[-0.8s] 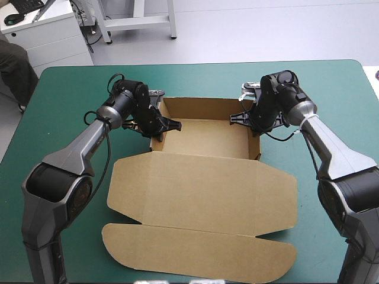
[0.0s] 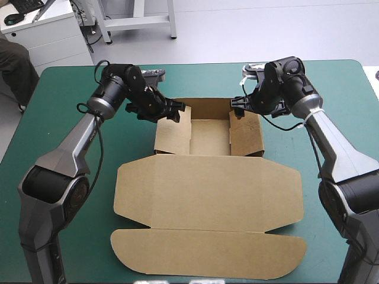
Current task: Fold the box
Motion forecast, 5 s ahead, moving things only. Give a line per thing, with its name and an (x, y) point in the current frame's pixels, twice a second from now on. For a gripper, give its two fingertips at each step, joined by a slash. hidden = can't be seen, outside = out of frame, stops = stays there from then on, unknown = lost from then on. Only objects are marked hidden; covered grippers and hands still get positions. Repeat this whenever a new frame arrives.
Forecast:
brown cardboard box: (208, 192) (208, 192) (208, 192) (215, 190) (259, 175) (304, 161) (317, 158) (318, 160) stops
left gripper: (156, 122)/(177, 121) (119, 81)/(142, 97) (90, 154)/(109, 179) (65, 219)/(80, 251) (64, 223)/(78, 255) (62, 226)/(76, 259) (63, 226)/(77, 260) (65, 225)/(78, 260) (67, 224)/(79, 259) (64, 222)/(78, 256) (65, 218)/(79, 249)
right gripper: (239, 118)/(265, 119) (255, 122)/(284, 121) (246, 130)/(276, 131) (245, 136)/(275, 139) (301, 130)/(321, 132) (358, 123)/(367, 125) (371, 120)/(378, 123) (369, 118)/(378, 123) (367, 116)/(378, 123) (349, 117)/(370, 120) (292, 169)/(315, 150)

